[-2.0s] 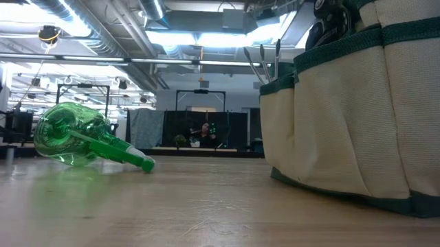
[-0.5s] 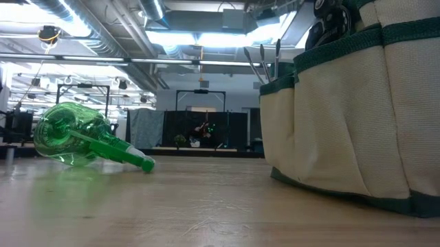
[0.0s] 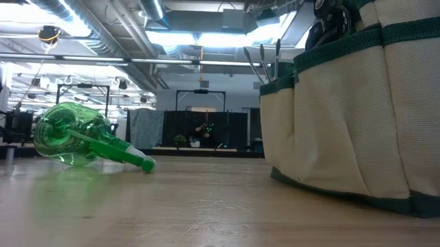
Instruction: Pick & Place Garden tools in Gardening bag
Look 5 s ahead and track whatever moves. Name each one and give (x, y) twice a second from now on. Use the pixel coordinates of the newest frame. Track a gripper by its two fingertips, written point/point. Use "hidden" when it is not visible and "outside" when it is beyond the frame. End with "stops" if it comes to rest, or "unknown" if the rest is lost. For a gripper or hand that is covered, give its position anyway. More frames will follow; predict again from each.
robot's right gripper: outside outside outside outside outside outside outside outside outside (395, 19)/(386, 30) (385, 20)/(377, 31)

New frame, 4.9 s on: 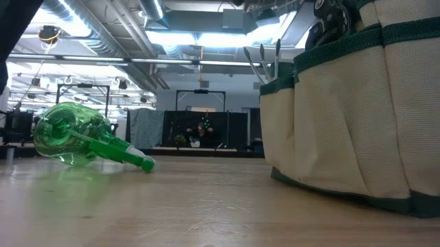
robot's left gripper: outside outside outside outside outside outside outside outside outside outside (175, 31)/(183, 24)
robot's right gripper: (393, 20)/(384, 31) (354, 37)/(349, 46) (352, 47)/(347, 56) (371, 58)/(365, 67) (379, 51)/(363, 74) (382, 34)/(367, 58) (380, 58)/(375, 65) (383, 59)/(383, 59) (402, 5)/(402, 5) outside outside

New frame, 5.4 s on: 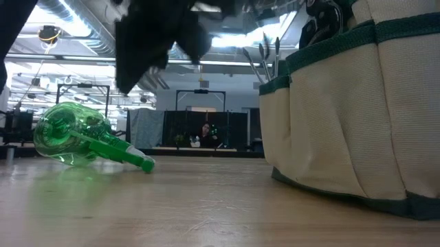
green spray bottle: (87, 137) (87, 137) (87, 137) (87, 137) (87, 137) (87, 137) (78, 137) (134, 75) hidden hidden hidden
robot's left gripper: (121, 90)/(118, 87) (164, 102)/(161, 98) (135, 109)/(122, 100) (134, 134)/(115, 129) (127, 143)/(108, 140) (124, 154)/(105, 153) (106, 161)/(96, 161) (138, 115)/(136, 112) outside outside outside

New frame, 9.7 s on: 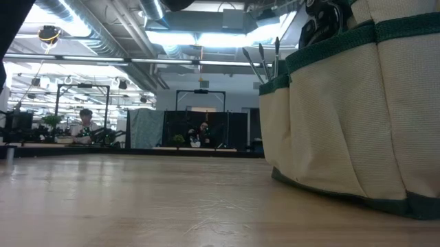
robot's left gripper: outside outside outside (315, 16)/outside (314, 14)/outside (315, 13)/outside (317, 12)/outside (317, 14)/outside stops
robot's right gripper: outside outside outside outside outside outside outside/(350, 4) (349, 24)/(340, 29) (350, 27)/(334, 36) outside/(313, 4) outside

